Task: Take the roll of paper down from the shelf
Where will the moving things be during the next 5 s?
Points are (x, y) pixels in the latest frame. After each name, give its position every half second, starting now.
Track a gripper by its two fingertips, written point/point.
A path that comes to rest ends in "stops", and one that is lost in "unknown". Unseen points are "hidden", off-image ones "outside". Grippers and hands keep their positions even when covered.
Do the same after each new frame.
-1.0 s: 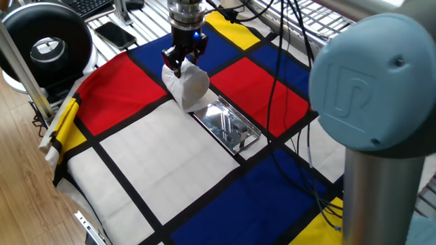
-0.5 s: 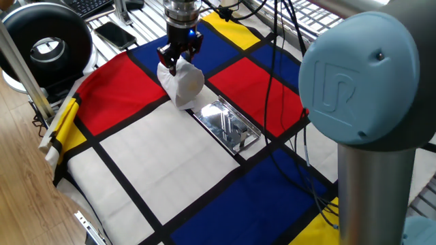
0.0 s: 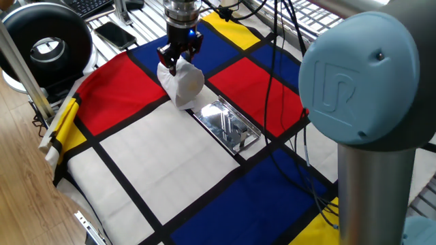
white paper roll: (181, 81) (180, 80) (174, 74) stops
gripper: (180, 71)/(180, 71) (178, 68)/(178, 68) (174, 65)/(175, 65) (174, 64)/(174, 64) (173, 64)/(174, 64) (164, 66)/(183, 56) (158, 65)/(179, 53) (166, 62)/(180, 53) (175, 58)/(175, 57) stops

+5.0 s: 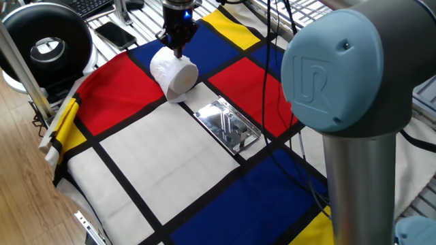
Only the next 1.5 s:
gripper: (189, 53)/(190, 53) (197, 49)/(197, 48) (202, 48)/(202, 48) (212, 54)/(212, 54)

